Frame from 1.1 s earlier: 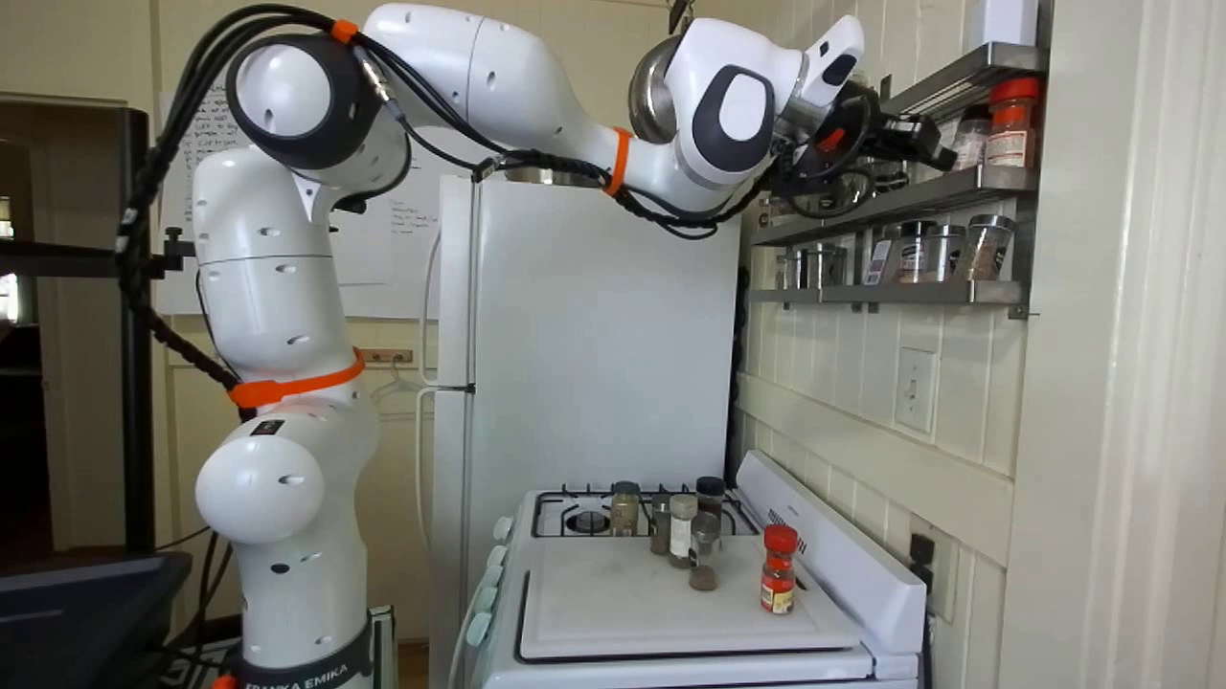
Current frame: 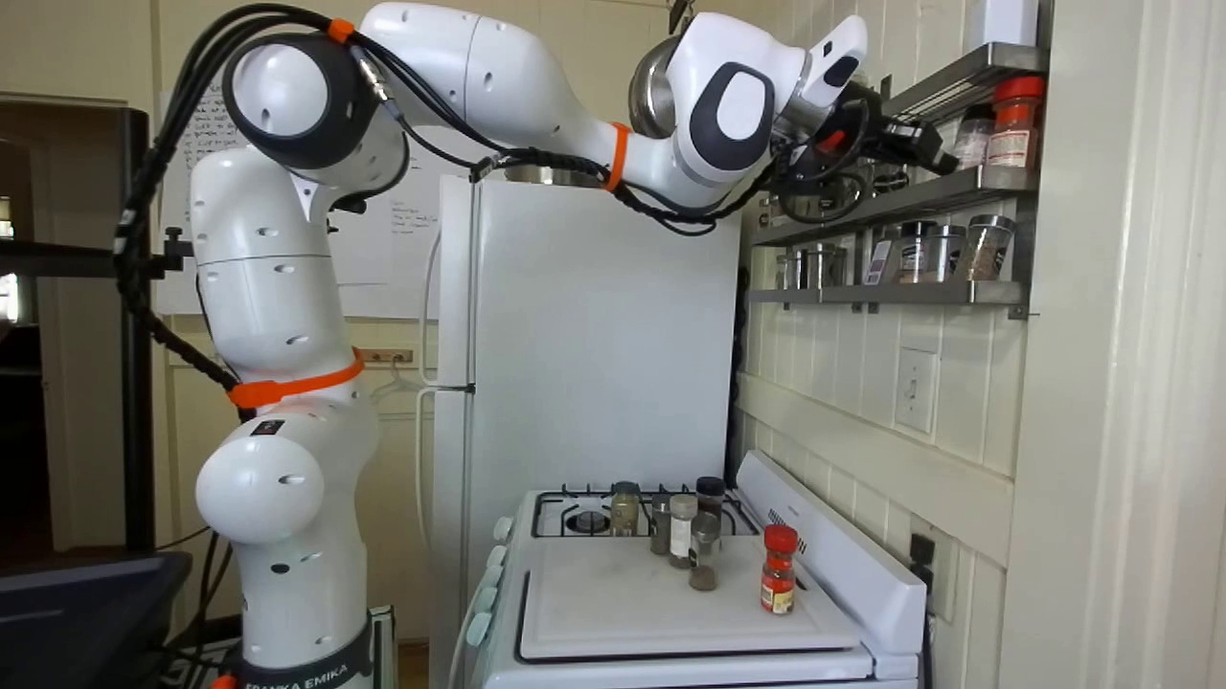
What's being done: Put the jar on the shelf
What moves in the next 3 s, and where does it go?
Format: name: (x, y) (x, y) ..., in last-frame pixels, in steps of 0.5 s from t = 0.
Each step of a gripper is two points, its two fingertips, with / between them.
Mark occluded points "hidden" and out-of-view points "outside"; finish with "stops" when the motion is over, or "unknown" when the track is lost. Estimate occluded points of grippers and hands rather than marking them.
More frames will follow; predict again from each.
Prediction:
gripper: (951, 169)/(950, 169) (951, 170)/(950, 170) (950, 170)/(949, 170) (942, 174)/(942, 174) (936, 173)/(935, 173) (903, 152)/(902, 152) (833, 132)/(817, 136)

